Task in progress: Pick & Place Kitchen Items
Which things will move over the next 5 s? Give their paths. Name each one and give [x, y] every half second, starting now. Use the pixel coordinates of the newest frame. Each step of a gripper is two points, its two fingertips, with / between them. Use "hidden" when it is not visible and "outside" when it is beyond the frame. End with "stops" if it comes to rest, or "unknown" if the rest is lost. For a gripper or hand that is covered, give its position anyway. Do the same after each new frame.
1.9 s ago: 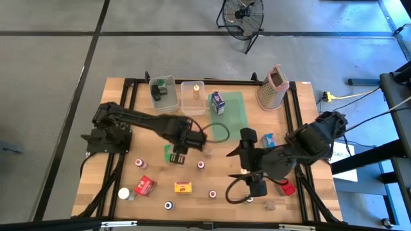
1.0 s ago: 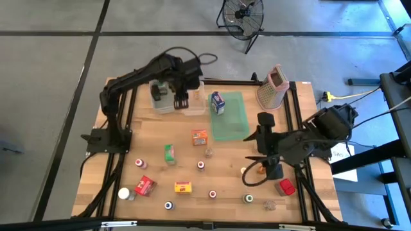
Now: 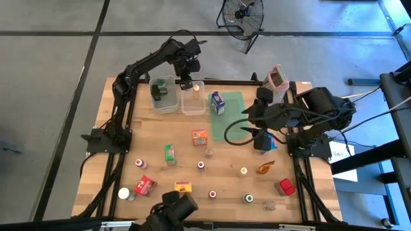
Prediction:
robot's left gripper: [187, 80]/[188, 85] [187, 87]/[188, 91] [187, 90]/[188, 95] [189, 88]/[190, 92] [189, 90]/[190, 95] [189, 90]/[190, 97] [189, 84]/[191, 92] [184, 74]/[186, 82] [168, 79]/[173, 87] [160, 97]/[165, 105] [159, 107]/[164, 117]
robot's right gripper: [241, 128]/[242, 113] [241, 128]/[242, 113] [241, 127]/[242, 113] [240, 127]/[242, 112] [239, 124]/[241, 110] [239, 125]/[240, 110] [238, 125]/[239, 111] [232, 125]/[232, 110] [245, 122]/[246, 108] [254, 141]/[252, 126] [256, 143]/[258, 131]

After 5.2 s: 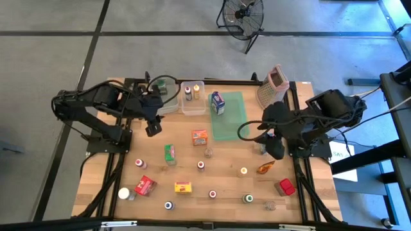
robot's left gripper: [160, 106]/[164, 117] [160, 107]/[163, 118] [159, 110]/[162, 121] [156, 115]/[158, 126] [156, 113]/[159, 124] [157, 113]/[159, 125] [156, 115]/[158, 126] [159, 114]/[159, 125] [174, 100]/[174, 111] [177, 95]/[177, 106] [176, 96]/[176, 107]
robot's right gripper: [255, 141]/[258, 130] [245, 140]/[252, 123] [248, 133]/[259, 120] [263, 137]/[277, 131] [266, 141]/[282, 135] [268, 141]/[284, 134] [264, 142]/[280, 136] [265, 142]/[281, 136] [267, 139]/[283, 133] [274, 137]/[289, 132] [270, 133]/[285, 129]

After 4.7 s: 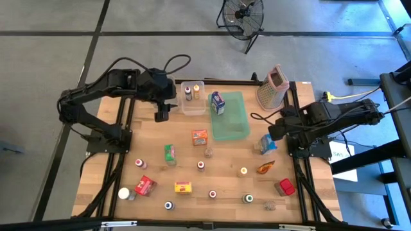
robot's right gripper: [273, 134]/[289, 129] [270, 133]/[286, 129] [269, 136]/[284, 132] [268, 137]/[283, 132] [268, 138]/[283, 133] [266, 137]/[282, 133] [266, 141]/[281, 137] [262, 144]/[277, 140] [261, 145]/[275, 141] [264, 146]/[273, 142] [269, 147]/[274, 145]

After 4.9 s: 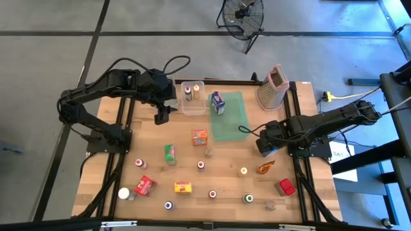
light blue milk carton: [268, 147] [261, 133] [246, 116] [237, 105] [230, 97] [232, 99] [233, 101] stops
robot's left gripper: [176, 99]/[177, 110] [172, 101]/[174, 111] [173, 103]/[174, 113] [173, 112]/[174, 123] [173, 113]/[174, 124] [173, 112]/[174, 123] [173, 114]/[174, 125] [173, 115]/[174, 126] stops
robot's right gripper: [267, 147]/[273, 145] [267, 138]/[272, 137] [248, 113]/[252, 111] [239, 105]/[243, 103] [233, 97]/[238, 96] [238, 96]/[242, 94] [233, 102]/[238, 100] [232, 100]/[237, 98] [231, 101]/[239, 99] [225, 92]/[233, 89] [229, 100]/[235, 94]

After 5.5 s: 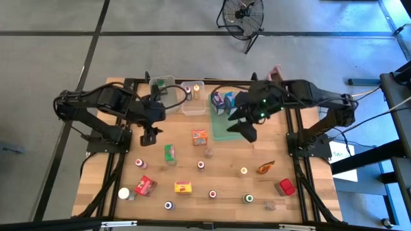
robot's left gripper: [161, 121]/[162, 132] [165, 143]/[164, 155] [164, 149]/[161, 164] [170, 143]/[166, 159] [173, 140]/[168, 158] [158, 133]/[158, 151] [140, 159]/[132, 176] [134, 177]/[128, 195] [124, 184]/[115, 201] [122, 179]/[112, 195] [132, 182]/[122, 197]
robot's right gripper: [227, 132]/[228, 121] [220, 139]/[222, 128] [213, 153]/[214, 141] [213, 157]/[215, 145] [213, 155]/[215, 144] [212, 151]/[214, 139] [212, 151]/[214, 139] [214, 165]/[215, 152] [201, 173]/[202, 160] [189, 174]/[190, 162] [193, 180]/[193, 167]

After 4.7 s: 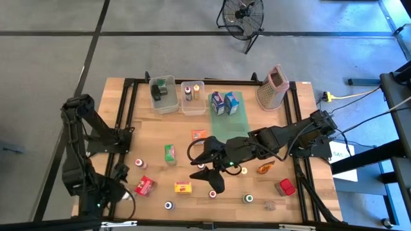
robot's left gripper: [127, 183]/[116, 198] [134, 181]/[126, 197] [131, 184]/[123, 200] [128, 186]/[121, 202] [129, 188]/[122, 204] [133, 187]/[126, 203] [132, 188]/[126, 201] [131, 190]/[126, 199] [127, 193]/[123, 202] [125, 190]/[121, 200] [120, 185]/[117, 196]
robot's right gripper: [190, 176]/[191, 164] [195, 182]/[195, 169] [200, 191]/[199, 177] [199, 190]/[198, 176] [198, 187]/[198, 174] [197, 187]/[198, 173] [197, 187]/[198, 173] [197, 187]/[197, 174] [198, 189]/[198, 175] [203, 198]/[201, 184] [217, 214]/[212, 199]

